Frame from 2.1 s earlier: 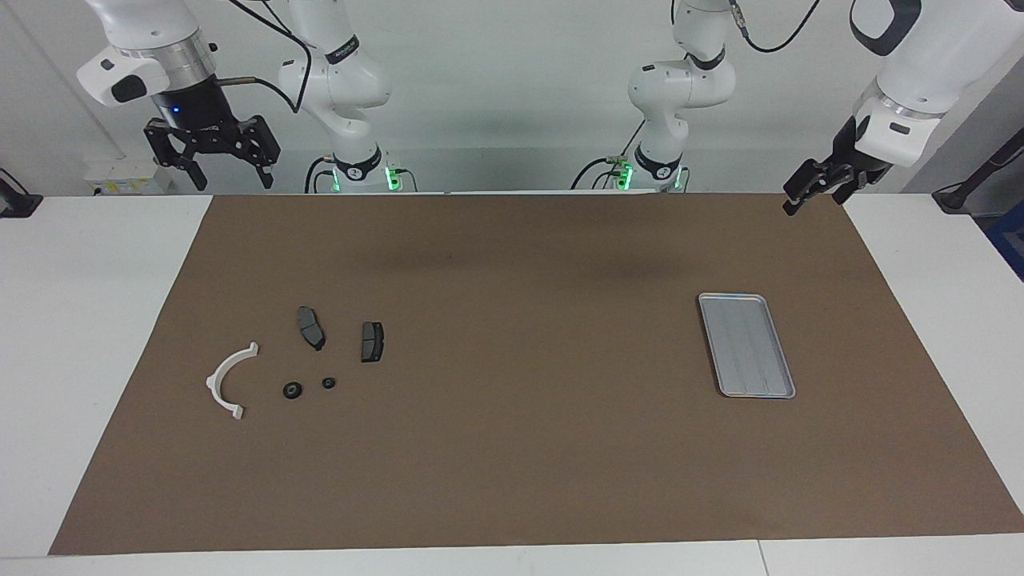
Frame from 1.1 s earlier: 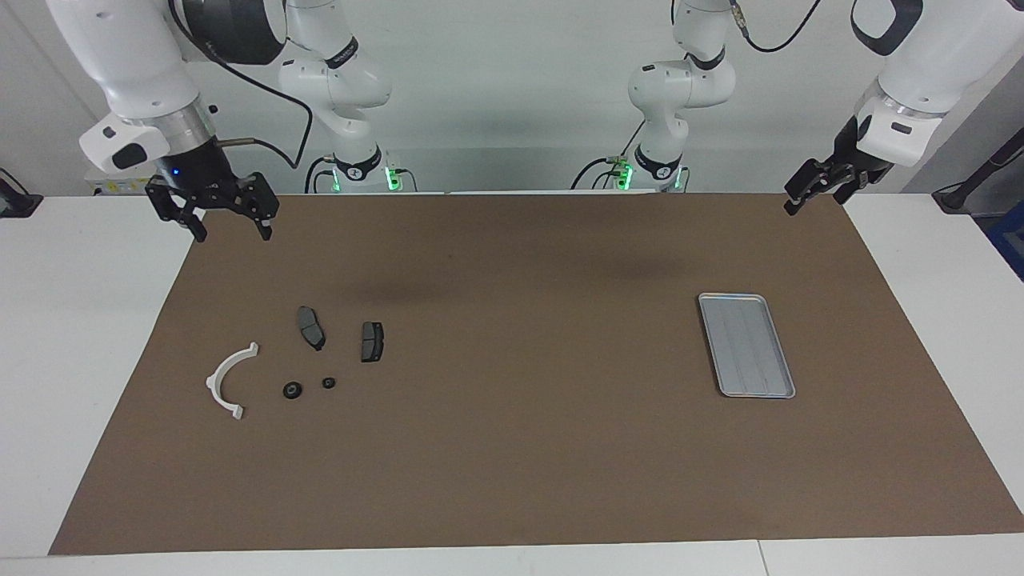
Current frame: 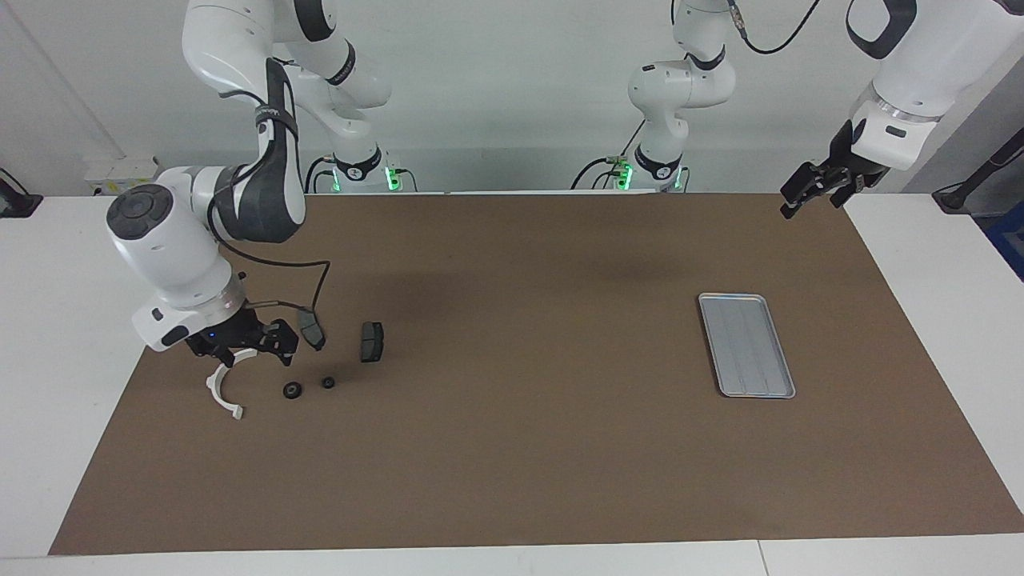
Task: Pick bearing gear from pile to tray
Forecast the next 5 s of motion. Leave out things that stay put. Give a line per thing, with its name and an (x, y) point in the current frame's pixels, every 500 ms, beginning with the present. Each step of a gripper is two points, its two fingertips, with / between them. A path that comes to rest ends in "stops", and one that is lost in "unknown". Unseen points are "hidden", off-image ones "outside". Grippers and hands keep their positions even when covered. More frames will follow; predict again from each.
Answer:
robot's right gripper: (233, 363)/(286, 362) (238, 394)/(289, 393) (252, 404)/(298, 402) (263, 399)/(308, 397) (268, 398)/(312, 395) (265, 397)/(308, 394) (268, 396)/(310, 393) (279, 398)/(304, 396) stops

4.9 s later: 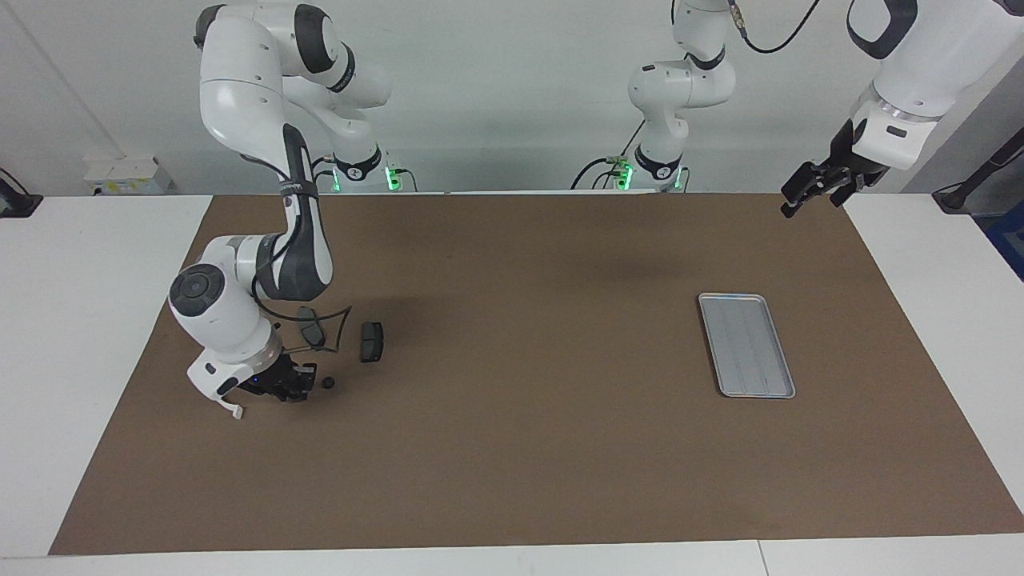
larger black bearing gear: (293, 394) (312, 382) (388, 353) (481, 329) (520, 339) (536, 343) (546, 341) stops
robot's left gripper: (789, 212)/(835, 202) (790, 212)/(835, 202) (790, 212)/(835, 202) (791, 214)/(837, 203) (789, 215)/(834, 204) (783, 215)/(829, 205) (787, 218)/(831, 206) (788, 219)/(832, 207) (791, 224)/(832, 209) (755, 242)/(795, 226) (638, 315)/(677, 294)
robot's right gripper: (284, 397)/(302, 396) (293, 389)/(312, 387) (383, 360)/(404, 359) (475, 333)/(494, 332) (509, 349)/(527, 347) (536, 346)/(553, 344) (539, 352)/(555, 350) (535, 355)/(555, 352) (519, 342)/(564, 337) (390, 363)/(445, 361) (288, 391)/(346, 387)

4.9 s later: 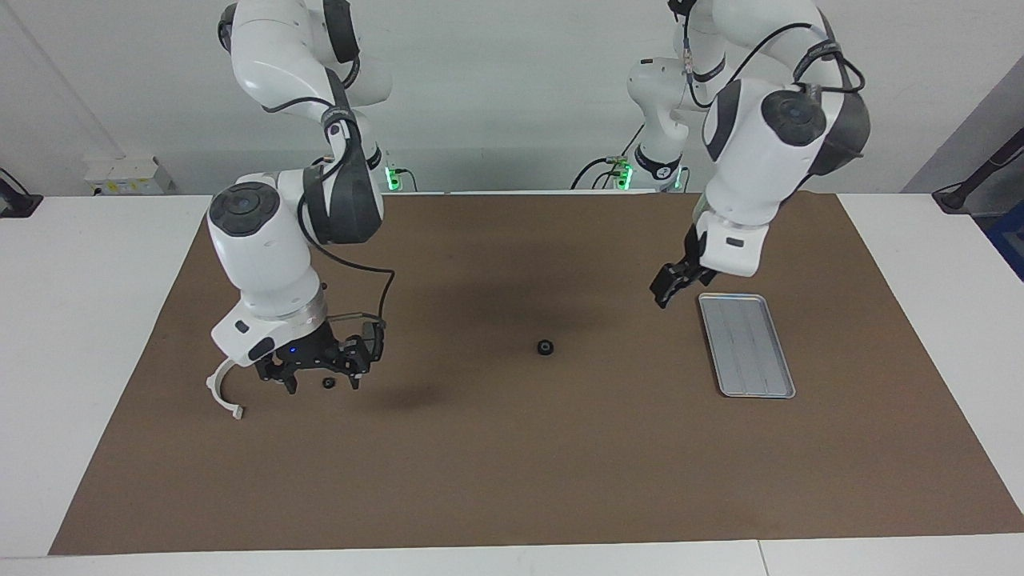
larger black bearing gear: (544, 347) (544, 347) (544, 347) (544, 347) (544, 347) (544, 347) (544, 347) (544, 347) (552, 346) (610, 335) (695, 314)
smaller black bearing gear: (328, 382) (328, 382) (328, 382) (328, 382) (328, 382) (328, 382) (328, 382) (329, 386) (331, 385) (351, 376) (478, 345)
robot's left gripper: (664, 303)/(703, 282) (557, 356)/(595, 334) (539, 363)/(576, 344) (536, 358)/(570, 342) (526, 353)/(559, 338) (526, 354)/(560, 338) (530, 354)/(555, 342) (536, 352)/(550, 346) (551, 353)/(564, 346) (622, 332)/(635, 324) (703, 310)/(717, 304)
robot's right gripper: (296, 389)/(353, 385) (296, 398)/(352, 392) (303, 400)/(352, 393) (311, 392)/(358, 384) (305, 390)/(348, 382) (315, 389)/(351, 381) (327, 388)/(344, 385) (329, 389)/(341, 386) (320, 389)/(334, 387) (358, 377)/(372, 375) (500, 341)/(514, 339)

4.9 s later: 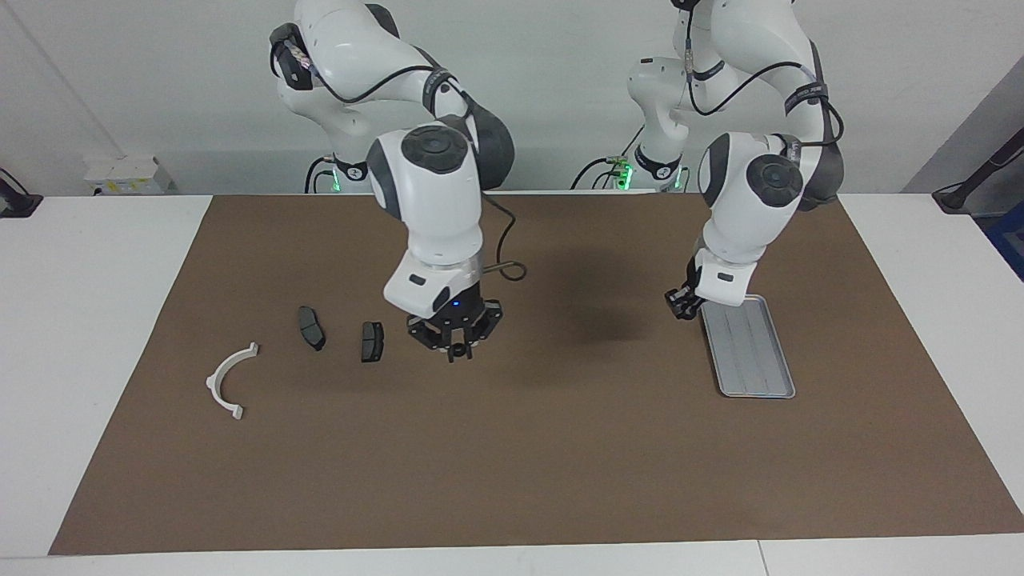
larger black bearing gear: (685, 314) (736, 315) (739, 315) (733, 320) stops
smaller black bearing gear: (459, 352) (551, 320) (565, 332) (565, 334) (565, 334) (565, 334) (565, 334) hidden hidden hidden hidden
robot's left gripper: (690, 312)/(705, 306) (734, 318)/(748, 314) (734, 319)/(747, 315) (726, 323)/(739, 319) (723, 325)/(736, 321) (721, 327)/(744, 319) (696, 326)/(720, 315) (604, 333)/(626, 321) (568, 354)/(587, 343) (560, 348)/(579, 338) (557, 345)/(576, 335)
robot's right gripper: (476, 350)/(490, 348) (553, 322)/(564, 320) (558, 339)/(569, 337) (565, 337)/(575, 336) (561, 342)/(571, 340) (547, 342)/(579, 337) (503, 344)/(544, 342) (353, 370)/(400, 366) (212, 342)/(278, 343) (192, 243)/(260, 246) (197, 213)/(264, 216)

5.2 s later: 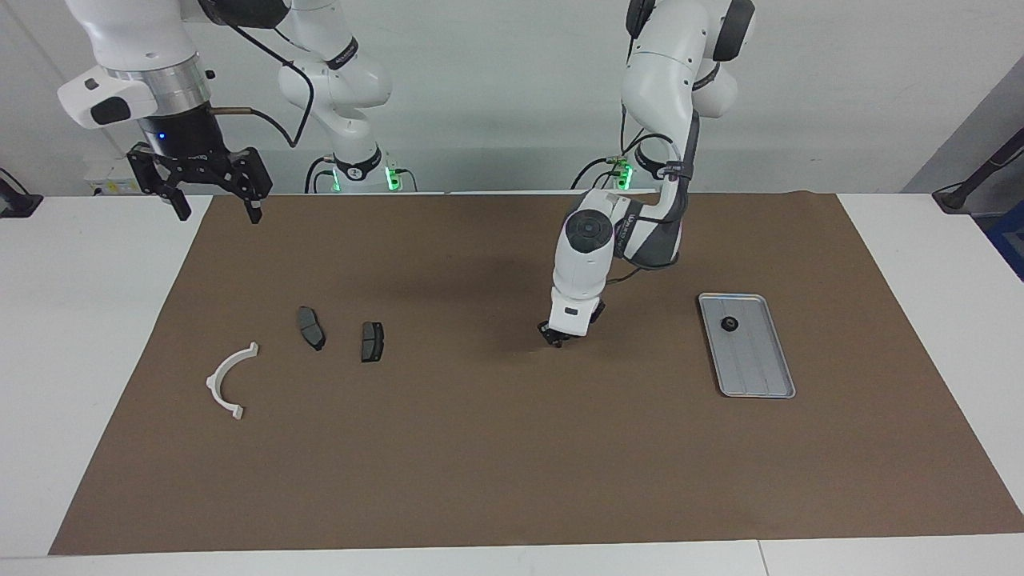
smaller black bearing gear: hidden hidden hidden (626, 322) (692, 325) (747, 336) (756, 344) (760, 353) stops
robot's left gripper: (557, 346)/(575, 336) (557, 344)/(572, 336) (559, 340)/(568, 335) (610, 330)/(619, 324) (691, 330)/(701, 325) (743, 342)/(753, 338) (752, 353)/(761, 349) (759, 360)/(768, 357) (754, 363)/(768, 359) (761, 352)/(799, 338) (789, 273)/(829, 259)
robot's right gripper: (188, 216)/(254, 219) (196, 206)/(259, 208) (205, 201)/(266, 203) stops

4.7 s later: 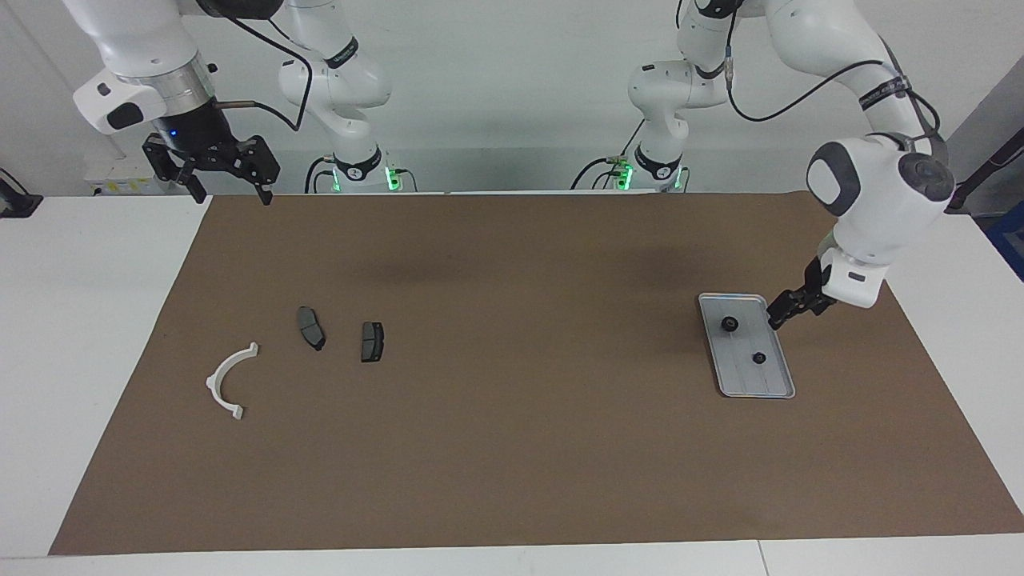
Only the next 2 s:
robot's left gripper: (776, 326)/(814, 312) (793, 237)/(835, 225) (794, 219)/(836, 207) (805, 229)/(849, 217) (803, 221)/(847, 210)

